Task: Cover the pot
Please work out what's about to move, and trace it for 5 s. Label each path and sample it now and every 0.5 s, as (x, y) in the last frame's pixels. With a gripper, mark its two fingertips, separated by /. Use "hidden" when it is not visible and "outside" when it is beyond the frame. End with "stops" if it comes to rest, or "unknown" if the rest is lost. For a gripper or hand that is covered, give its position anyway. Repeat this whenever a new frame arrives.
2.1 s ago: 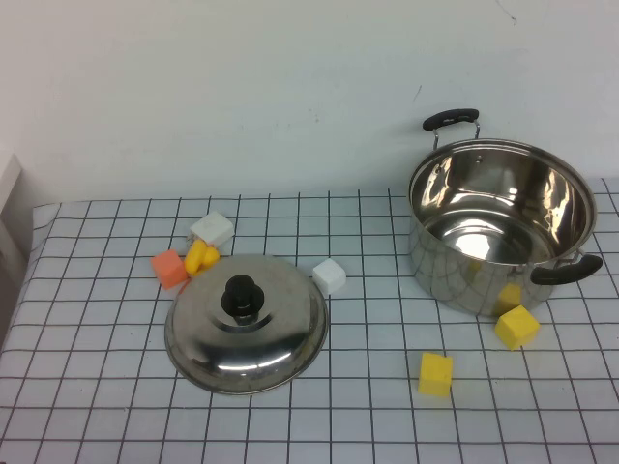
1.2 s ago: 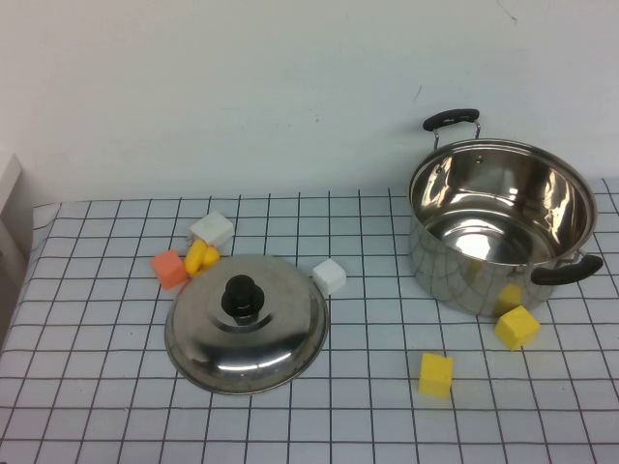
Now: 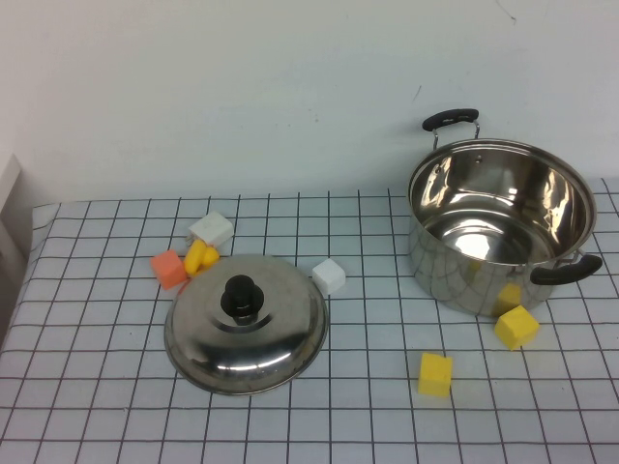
steel lid with black knob: (247, 324) (247, 324) (247, 324) (247, 324) (247, 324) (247, 324) (247, 324) (245, 297) (288, 219) (392, 166) (456, 171)
robot's left gripper: outside outside outside (146, 173)/(193, 182) (220, 248)/(261, 258) (222, 265)/(261, 269) (231, 273)/(264, 277) (234, 268)/(258, 271) (263, 151)/(289, 157) (398, 104)/(423, 114) (477, 95)/(500, 109)

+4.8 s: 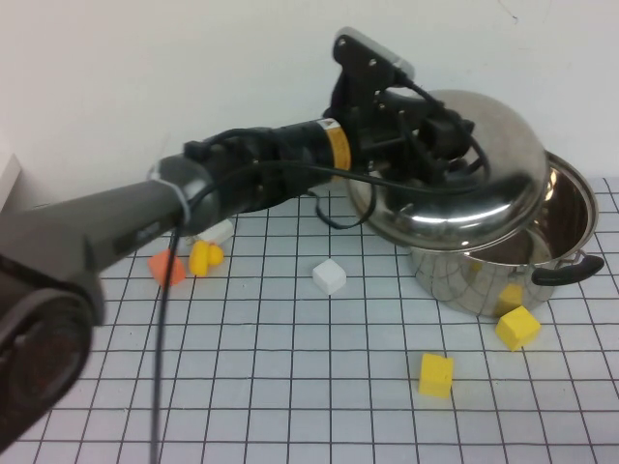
steel lid with black knob: (448, 170) (469, 172) (490, 174) (508, 178) (513, 184) (510, 184) (506, 184) (503, 184) (501, 186) stops
robot's left gripper: (452, 104)/(476, 116) (507, 98)/(529, 114) (508, 99)/(532, 111) (499, 117)/(523, 125) (505, 131)/(529, 140) (502, 143)/(526, 153) (506, 125)/(531, 134) (507, 127)/(532, 136) (509, 130)/(533, 139) (507, 141)/(530, 153) (504, 139)/(532, 152)

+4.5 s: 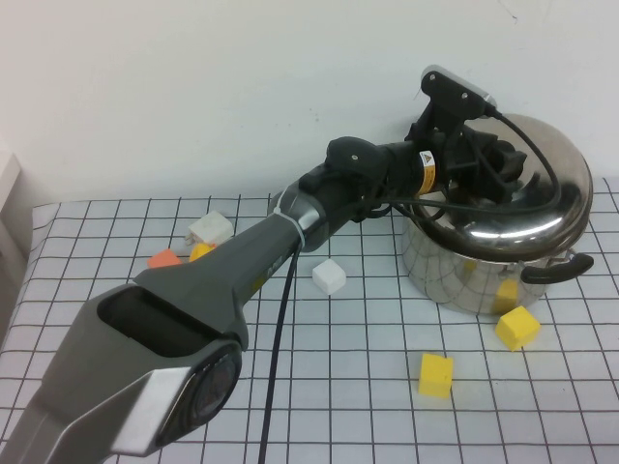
steel lid with black knob: (500, 188) (499, 189) (498, 190) (498, 190) (498, 190) (500, 190) (504, 190) (503, 191) (500, 189) (499, 189) (491, 200)
robot's left gripper: (507, 141)/(530, 153) (504, 139)/(532, 152) (505, 132)/(531, 143) (499, 124)/(525, 135) (507, 135)/(537, 149) (507, 144)/(531, 155) (517, 140)/(542, 150) (507, 139)/(531, 149) (503, 148)/(526, 158) (506, 132)/(530, 143) (496, 155)/(519, 166)

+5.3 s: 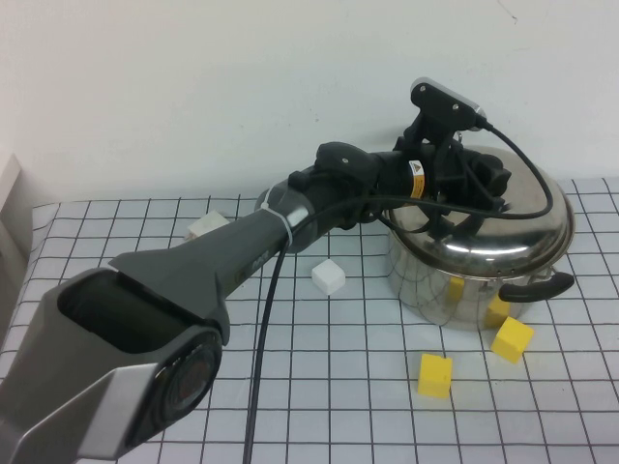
robot's left gripper: (492, 159)/(515, 171) (488, 163)/(513, 177) (477, 44)/(527, 65) outside outside outside outside outside outside outside outside

